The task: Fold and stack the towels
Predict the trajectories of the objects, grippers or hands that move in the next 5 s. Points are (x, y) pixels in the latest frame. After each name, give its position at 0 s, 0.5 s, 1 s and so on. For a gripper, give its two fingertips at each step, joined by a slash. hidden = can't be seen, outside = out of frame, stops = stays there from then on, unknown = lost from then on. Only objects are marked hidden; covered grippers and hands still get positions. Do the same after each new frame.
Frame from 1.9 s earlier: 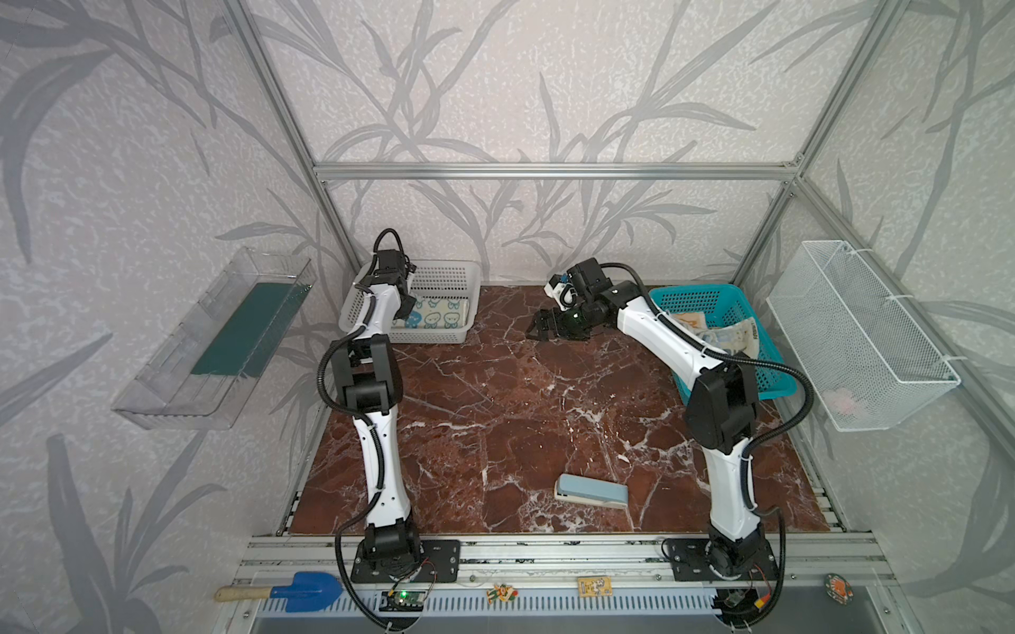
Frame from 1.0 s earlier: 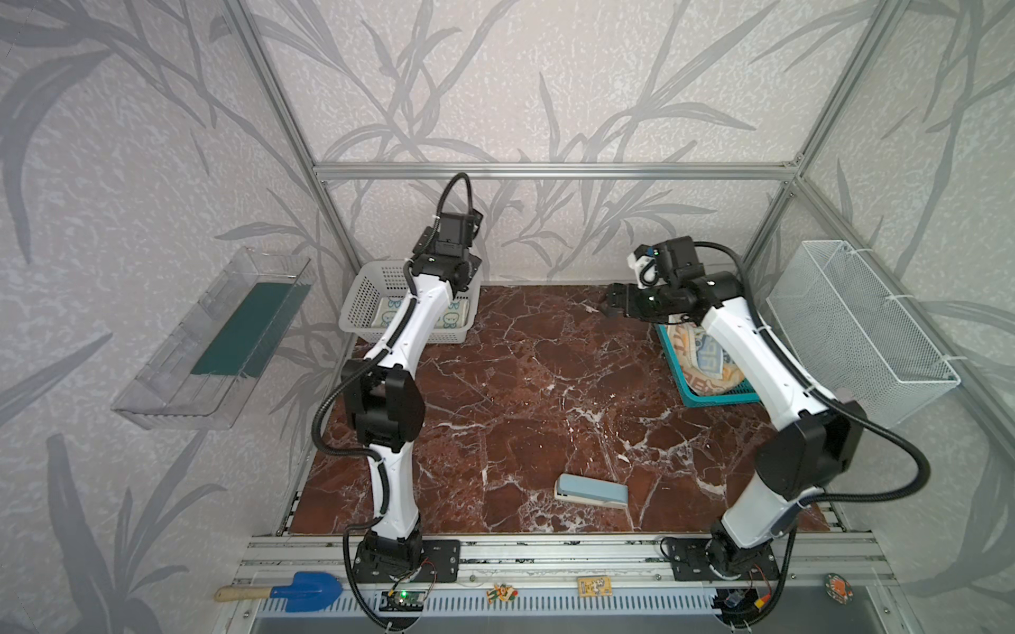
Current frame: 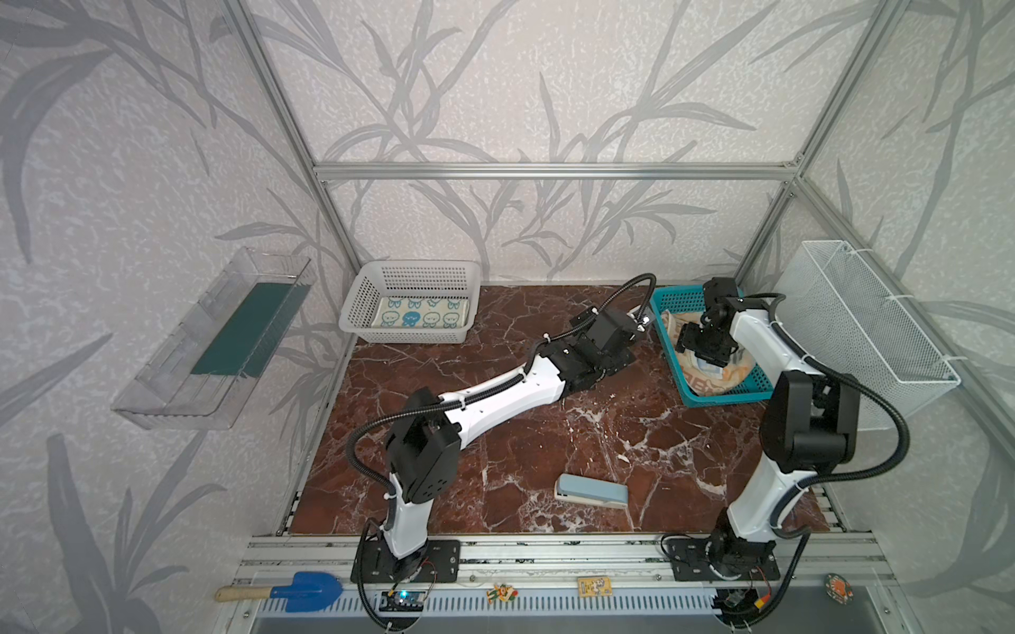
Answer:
striped RABBIT-print towel: (710, 352) (710, 352) (710, 352) (709, 344) (704, 327) (676, 307) (610, 327) (551, 365) (539, 372) stops
robot's left gripper: (594, 310)/(620, 344) (597, 317)/(622, 350) (600, 322)/(624, 355) (594, 321)/(621, 353) (578, 313)/(611, 343) (540, 307)/(580, 330) (477, 324)/(522, 336) (462, 337)/(508, 344) (439, 380)/(477, 365) (433, 404)/(464, 378) (435, 405)/(466, 380)
robot's right gripper: (680, 350)/(708, 360) (674, 352)/(690, 359) (677, 357)/(680, 358) (695, 327)/(696, 327) (716, 283)/(717, 284) (690, 248)/(692, 248) (580, 278)/(581, 278) (582, 332)/(605, 336) (525, 395)/(551, 389) (505, 397)/(530, 385) (534, 405)/(554, 389)

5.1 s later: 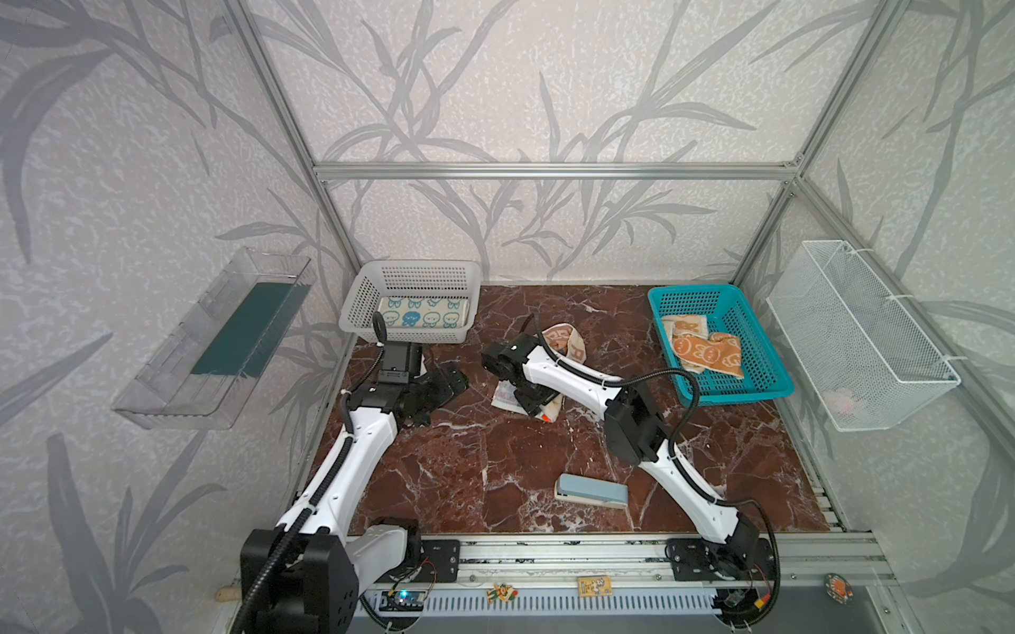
striped RABBIT-print towel: (542, 374) (544, 379) (544, 379) (544, 379) (544, 379) (544, 379) (544, 379) (545, 379) (548, 378) (555, 365) (557, 332)
robot's left gripper: (436, 405)/(467, 380) (465, 406)/(500, 389) (471, 407)/(507, 393) (473, 411)/(510, 398) (473, 410)/(511, 400) (480, 409)/(512, 405) (490, 411)/(515, 409) (492, 410)/(509, 410) (499, 408)/(508, 408) (510, 401)/(511, 401) (509, 276)/(510, 276)
robot's right gripper: (541, 407)/(561, 390) (597, 401)/(622, 391) (577, 408)/(600, 404) (568, 400)/(592, 399) (577, 419)/(589, 419) (583, 418)/(585, 418) (584, 419)/(585, 419) (584, 419)/(585, 419) (584, 417)/(585, 417) (586, 411)/(587, 411) (601, 314)/(602, 314)

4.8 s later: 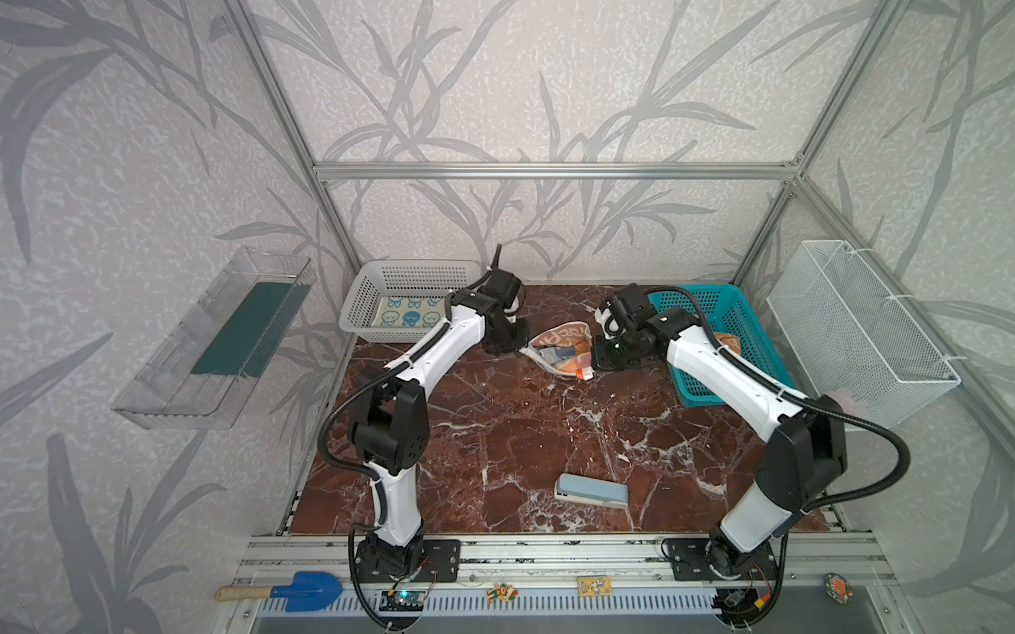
striped RABBIT-print towel: (561, 350) (552, 311) (541, 296) (551, 339) (557, 359) (554, 361) (553, 371) (553, 379) (552, 382) stops
robot's left gripper: (518, 347)/(519, 347) (501, 236)/(502, 236) (479, 226)/(480, 226) (480, 245)/(481, 244) (510, 280)/(511, 280) (510, 290)/(511, 290) (504, 353)/(505, 353) (502, 383)/(503, 383) (500, 404)/(501, 404) (501, 411)/(502, 411) (501, 416)/(502, 415)
robot's right gripper: (592, 364)/(593, 364) (605, 267)/(607, 267) (612, 261)/(614, 261) (639, 265)/(640, 264) (607, 296)/(609, 297) (594, 306)/(596, 307) (594, 366)/(595, 366) (596, 396)/(598, 397) (593, 418)/(594, 419) stops

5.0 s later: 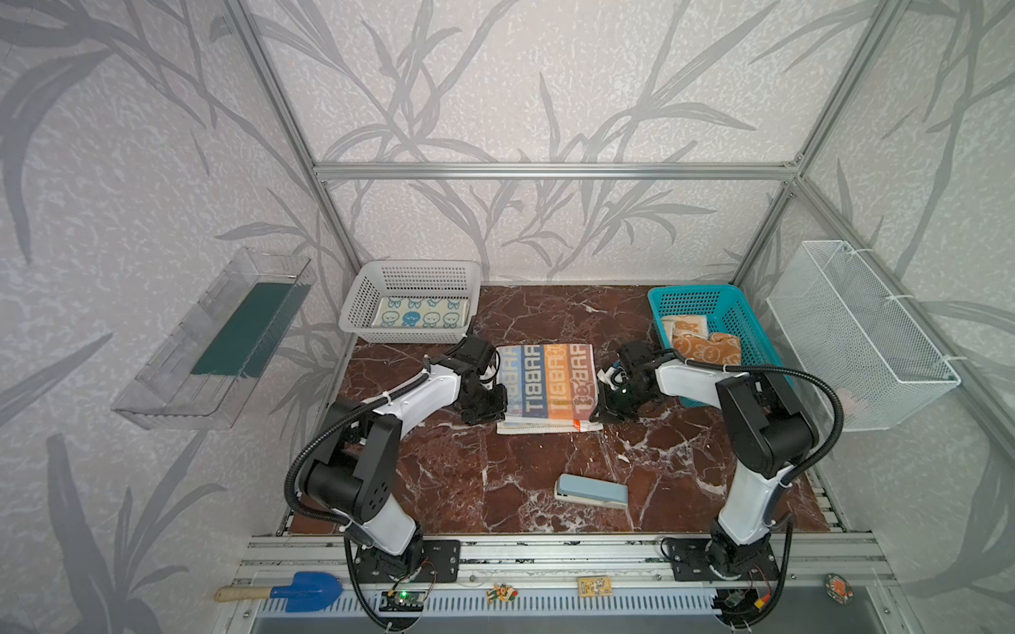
robot's left gripper: (501, 418)/(502, 418) (502, 433)/(503, 433) (496, 428)/(512, 424) (495, 393)/(530, 382) (500, 369)/(531, 354) (503, 368)/(534, 355) (503, 366)/(534, 355) (493, 358)/(526, 353) (489, 356)/(515, 355) (497, 359)/(509, 358) (502, 360)/(502, 360)
robot's right gripper: (592, 421)/(594, 421) (592, 421)/(594, 422) (585, 415)/(604, 421) (585, 390)/(619, 396) (576, 341)/(606, 344) (577, 346)/(596, 345) (579, 350)/(591, 350) stops

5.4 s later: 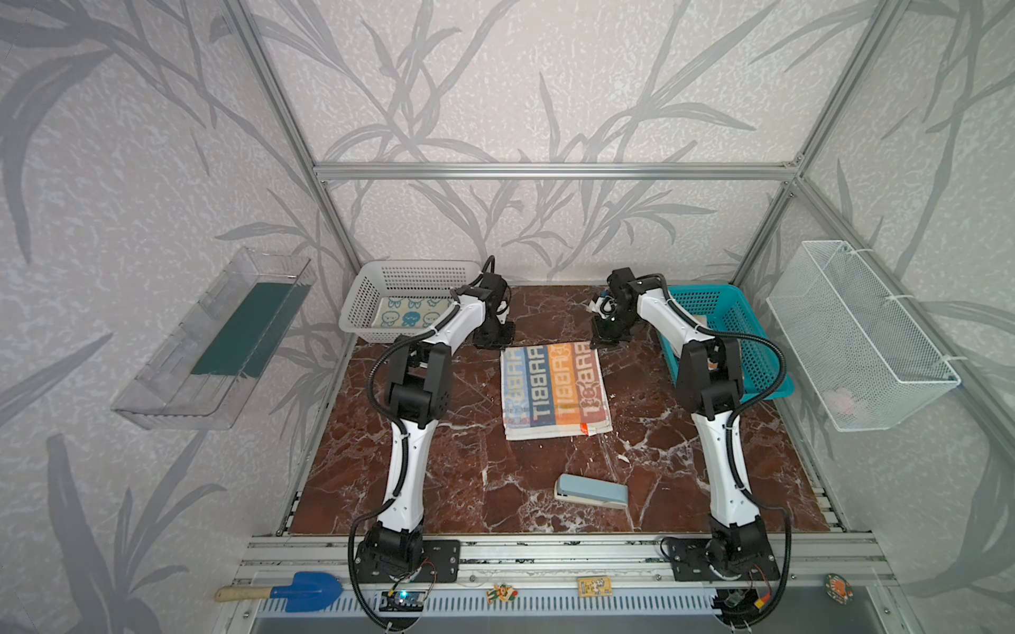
robot's left gripper: (503, 348)/(503, 348) (505, 330)/(506, 330) (503, 366)/(503, 366) (503, 385)/(504, 385) (511, 342)/(511, 342) (514, 336)/(514, 336) (510, 360)/(510, 360) (508, 373)/(508, 373) (508, 376)/(508, 376) (509, 391)/(510, 390) (507, 392)/(518, 391)
robot's right gripper: (591, 347)/(592, 347) (598, 348)/(599, 348) (604, 380)/(605, 380) (601, 416)/(602, 416) (601, 367)/(602, 368) (603, 355)/(604, 356) (606, 384)/(607, 385) (603, 405)/(604, 405) (603, 404)/(604, 405) (602, 422)/(603, 422) (595, 421)/(608, 422)

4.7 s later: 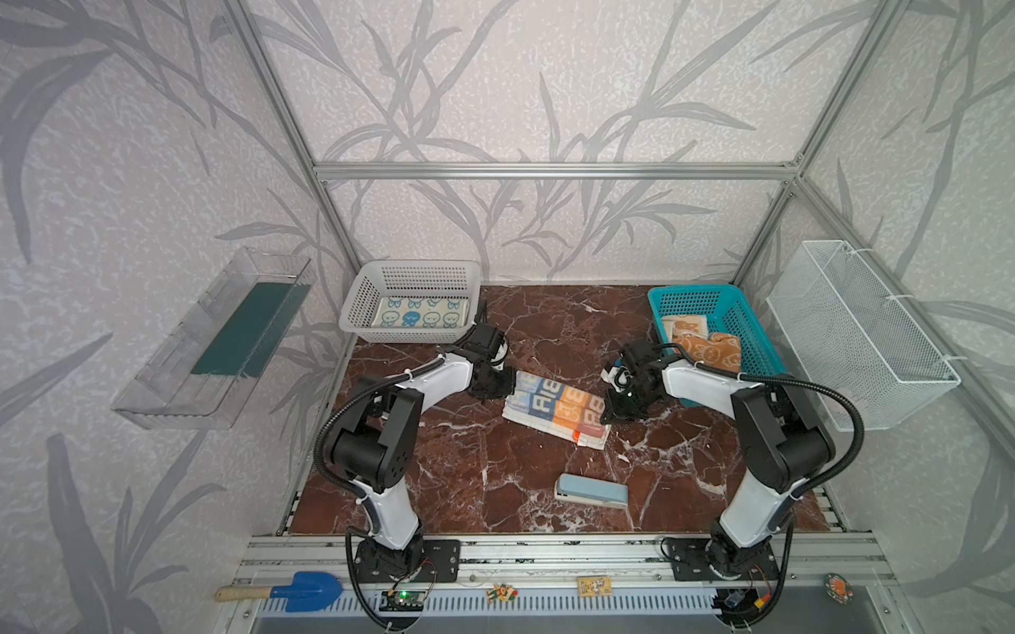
striped RABBIT-print towel: (558, 411) (559, 408) (559, 406) (560, 404) (565, 399) (565, 399) (565, 399) (563, 401) (543, 382) (500, 325) (477, 303)
robot's left gripper: (509, 391)/(510, 391) (508, 384)/(527, 382) (522, 392)/(549, 384) (523, 407)/(552, 396) (507, 380)/(543, 379) (507, 400)/(542, 400) (518, 402)/(544, 401) (531, 406)/(533, 406) (513, 374)/(514, 374) (475, 306)/(477, 306) (446, 281)/(447, 281)
robot's right gripper: (602, 422)/(603, 422) (592, 412)/(614, 413) (567, 421)/(595, 424) (574, 406)/(602, 416) (587, 390)/(618, 396) (597, 400)/(629, 407) (583, 408)/(615, 415) (575, 406)/(607, 414) (576, 389)/(609, 394) (555, 336)/(586, 337) (527, 327)/(558, 325)

